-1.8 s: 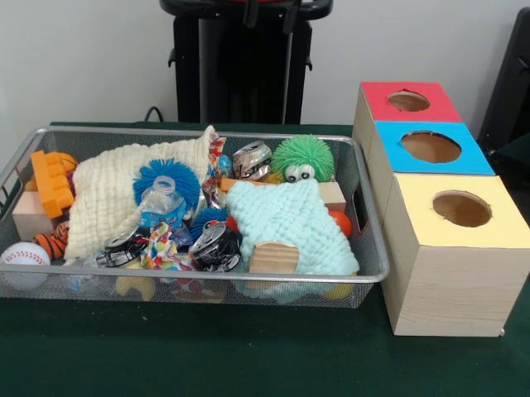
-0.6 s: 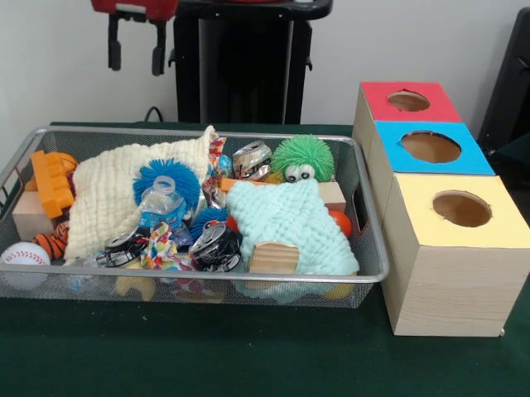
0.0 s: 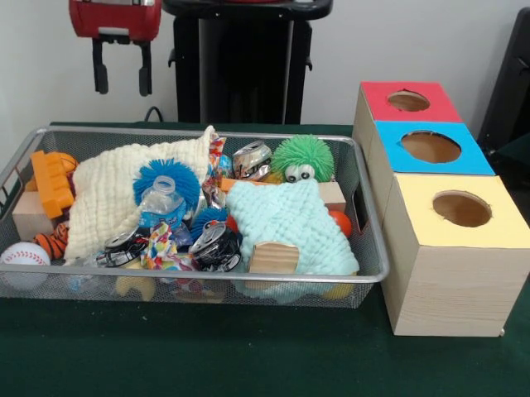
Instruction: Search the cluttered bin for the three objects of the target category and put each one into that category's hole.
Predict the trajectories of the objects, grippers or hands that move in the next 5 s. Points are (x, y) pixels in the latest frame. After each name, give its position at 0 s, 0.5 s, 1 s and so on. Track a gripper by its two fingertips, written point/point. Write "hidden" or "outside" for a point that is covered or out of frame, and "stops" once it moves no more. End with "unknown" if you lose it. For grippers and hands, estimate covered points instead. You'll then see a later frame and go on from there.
gripper: (135, 92)/(103, 91) (152, 84)/(118, 84) (158, 80)/(119, 80) (105, 93)/(61, 92) (53, 119)/(8, 118) (80, 155)/(38, 156) (112, 173)/(72, 176) (111, 183)/(71, 187) (88, 194)/(47, 198) (79, 196)/(36, 200) (83, 204)/(42, 208)

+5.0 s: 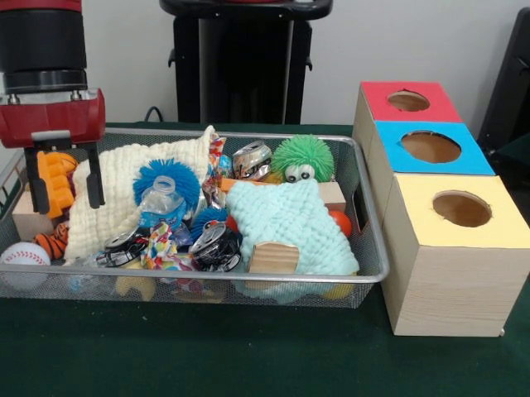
gripper: (87, 209)/(47, 214) (77, 222)/(37, 227) (51, 233)/(11, 238) (42, 235)/(2, 240) (41, 235)/(2, 240) (46, 236)/(9, 241) (50, 234)/(13, 239) (55, 232)/(17, 237) (73, 228)/(37, 234) (82, 226)/(48, 232) (82, 226)/(48, 232)

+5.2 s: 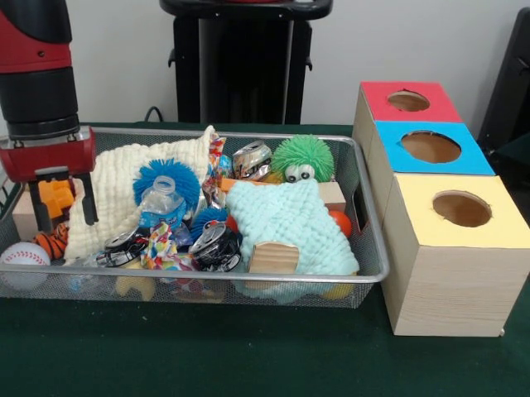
gripper: (83, 226)/(48, 233) (84, 227)/(49, 233) (81, 227)/(47, 233) (68, 224)/(33, 229) (72, 225)/(37, 230) (86, 232)/(52, 238) (88, 239)/(55, 245) (71, 237)/(37, 243) (70, 237)/(37, 243) (82, 241)/(50, 247) (84, 241)/(52, 248)

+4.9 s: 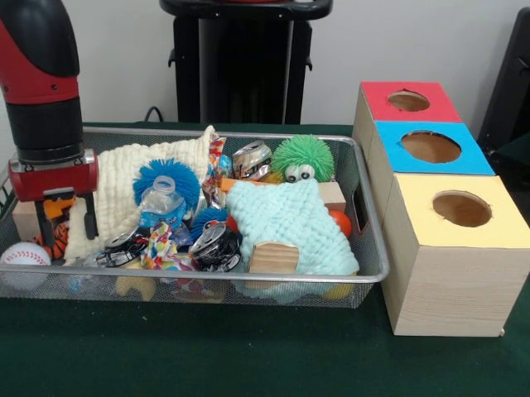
gripper: (84, 241)/(52, 248) (76, 239)/(43, 245) (51, 229)/(16, 234) (47, 227)/(13, 231) (56, 228)/(24, 232) (58, 227)/(27, 231) (60, 227)/(29, 231) (54, 226)/(23, 230) (52, 230)/(21, 234) (52, 230)/(21, 234) (61, 228)/(30, 233)

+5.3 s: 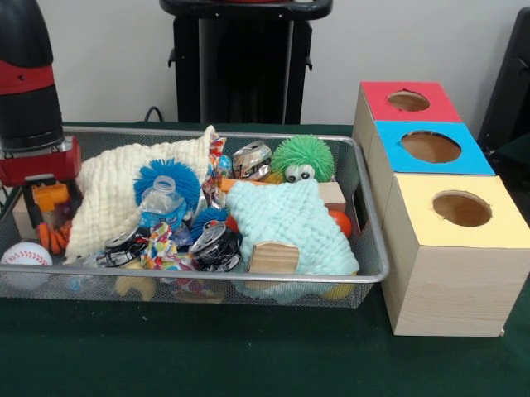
orange striped plush tiger: (58, 238) (58, 239) (57, 239) (54, 238) (54, 239) (54, 239) (53, 239) (52, 240) (48, 241) (41, 232) (17, 184)
gripper: (71, 226)/(41, 231) (80, 229)/(50, 234) (81, 235)/(50, 241) (70, 237)/(37, 242) (74, 239)/(42, 244) (78, 240)/(47, 245) (72, 240)/(41, 245) (69, 241)/(39, 246) (48, 245)/(48, 245) (44, 243)/(44, 243) (18, 184)/(18, 184)

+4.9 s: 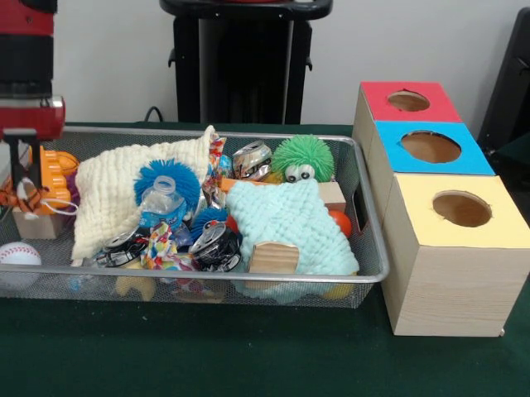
orange striped plush tiger: (21, 195) (2, 137) (75, 102) (185, 88) (271, 70) (324, 46) (365, 29) (386, 40) (380, 79) (380, 86) (396, 78)
gripper: (25, 199)/(25, 199) (1, 129)/(1, 129) (65, 91)/(65, 91) (204, 81)/(204, 81) (287, 68)/(287, 68) (323, 38)/(323, 38) (369, 21)/(369, 21) (392, 33)/(392, 33) (384, 71)/(384, 71) (382, 84)/(382, 84) (397, 75)/(397, 75)

